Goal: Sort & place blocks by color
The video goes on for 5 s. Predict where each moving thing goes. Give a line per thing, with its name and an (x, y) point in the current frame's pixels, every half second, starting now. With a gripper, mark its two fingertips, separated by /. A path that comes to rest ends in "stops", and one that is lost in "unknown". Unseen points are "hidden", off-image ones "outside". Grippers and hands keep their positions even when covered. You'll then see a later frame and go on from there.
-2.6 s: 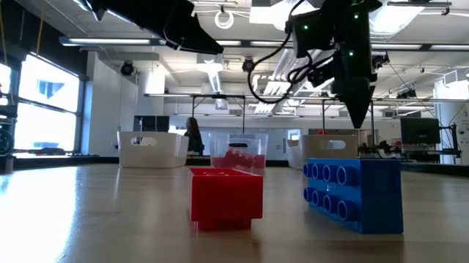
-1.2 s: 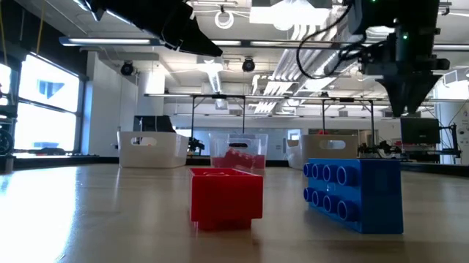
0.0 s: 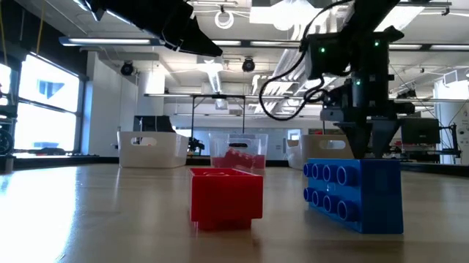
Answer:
orange-red toy block: hidden hidden hidden hidden (273, 83) (259, 64) (243, 27) (240, 4) stops
robot's left gripper: (218, 54)/(222, 53) (218, 54)/(222, 53) (218, 54)/(222, 53) (219, 53)/(223, 51) (216, 52)/(223, 50) (228, 38)/(231, 30) (231, 30)/(234, 14) (235, 5)/outside outside outside outside
robot's right gripper: (359, 161)/(376, 157) (367, 176)/(380, 172) (362, 172)/(368, 169) (329, 141)/(335, 142) (282, 95)/(285, 99) (262, 69)/(263, 73) (244, 33)/(245, 38) (237, 4)/(238, 10) outside outside outside/(237, 7)

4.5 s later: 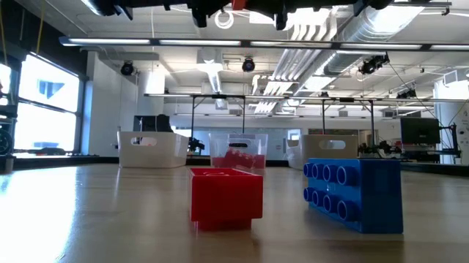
orange-red toy block: (239, 1) (238, 6) (220, 45) (194, 88) (162, 115) (158, 126) (158, 127) (158, 128) hidden hidden hidden
robot's left gripper: outside outside (244, 14)/(246, 8) (204, 82)/(208, 83) (170, 111)/(174, 113) (166, 125)/(172, 126) (165, 132)/(171, 134) (160, 123)/(166, 126) (161, 123)/(167, 124) (165, 126)/(171, 124) (165, 126)/(171, 124)
robot's right gripper: outside (237, 1)/(237, 8) (238, 18)/(241, 30) (245, 41)/(249, 52) (249, 43)/(253, 57) (253, 40)/(257, 63) outside/(255, 29) outside outside/(268, 26) outside/(299, 39) outside

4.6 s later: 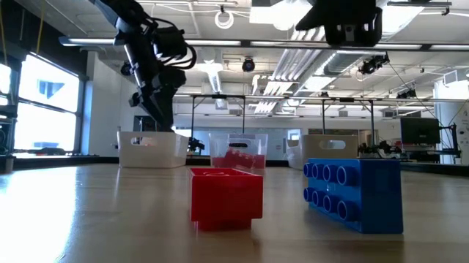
blue toy block: (354, 195) (354, 195) (354, 195) (349, 175) (344, 151) (338, 126) (317, 103) (304, 92) (309, 102) (313, 117) (317, 129)
robot's right gripper: outside/(300, 31) outside (302, 48)/(332, 85) (311, 135)/(348, 156) (316, 198)/(353, 209) (310, 174)/(325, 180) (286, 103)/(298, 107) (284, 92)/(292, 92) (301, 104)/(306, 101) (308, 123)/(313, 121) (306, 141)/(313, 140)

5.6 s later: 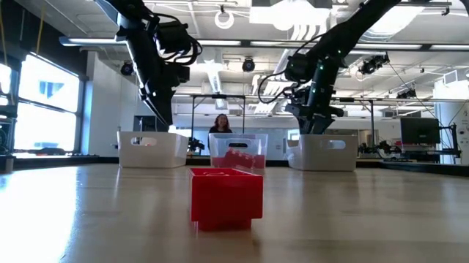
robot's left gripper: (168, 124)/(171, 125) (169, 124)/(172, 124) (174, 118)/(173, 113) (145, 104)/(133, 94) (133, 86)/(101, 66) outside outside (245, 49)/(192, 49) (244, 99)/(178, 110) (259, 121)/(182, 134) (257, 155)/(181, 177)
robot's right gripper: (303, 141)/(313, 140) (294, 115)/(305, 115) (290, 106)/(301, 107) (289, 105)/(300, 106) (286, 103)/(298, 105) (283, 101)/(295, 104) stops

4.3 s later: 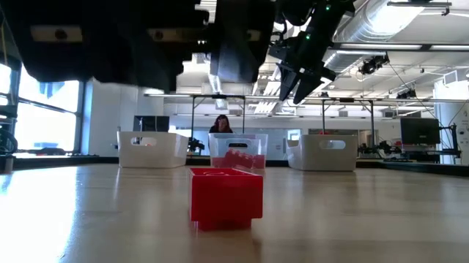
red toy block: (226, 198) (226, 198) (226, 198) (224, 197) (225, 187) (245, 146) (251, 122) (246, 130) (239, 145) (238, 154) (239, 159)
robot's left gripper: (253, 76)/(177, 86) (262, 145)/(184, 163) (251, 168)/(177, 191) (246, 210)/(169, 235) (217, 216)/(186, 223) (241, 152)/(227, 154) (249, 127)/(244, 130) (246, 114)/(245, 118) (239, 119)/(239, 123) (229, 114)/(232, 120) (226, 81)/(225, 75)
robot's right gripper: (282, 100)/(294, 103) (281, 100)/(293, 103) (279, 98)/(291, 101) (278, 98)/(290, 101) (279, 98)/(291, 101) (279, 96)/(291, 98) (290, 75)/(301, 77) (297, 74)/(308, 74) (296, 74)/(308, 75) (305, 79)/(315, 79) (304, 85)/(313, 84)

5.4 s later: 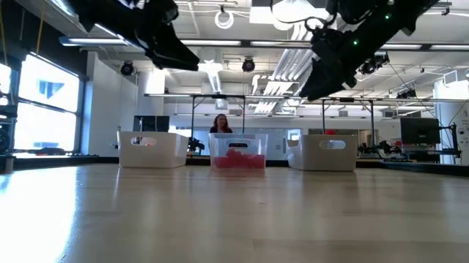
robot's left gripper: (202, 68)/(202, 63) (163, 66)/(162, 60) (140, 66)/(136, 58) (127, 77)/(123, 72) (125, 72)/(119, 66) (123, 50)/(114, 41) (122, 58)/(114, 50) stops
robot's right gripper: (301, 98)/(308, 101) (312, 70)/(315, 78) (337, 54)/(337, 67) (349, 67)/(347, 81) (356, 78)/(351, 90) (357, 92)/(354, 100) stops

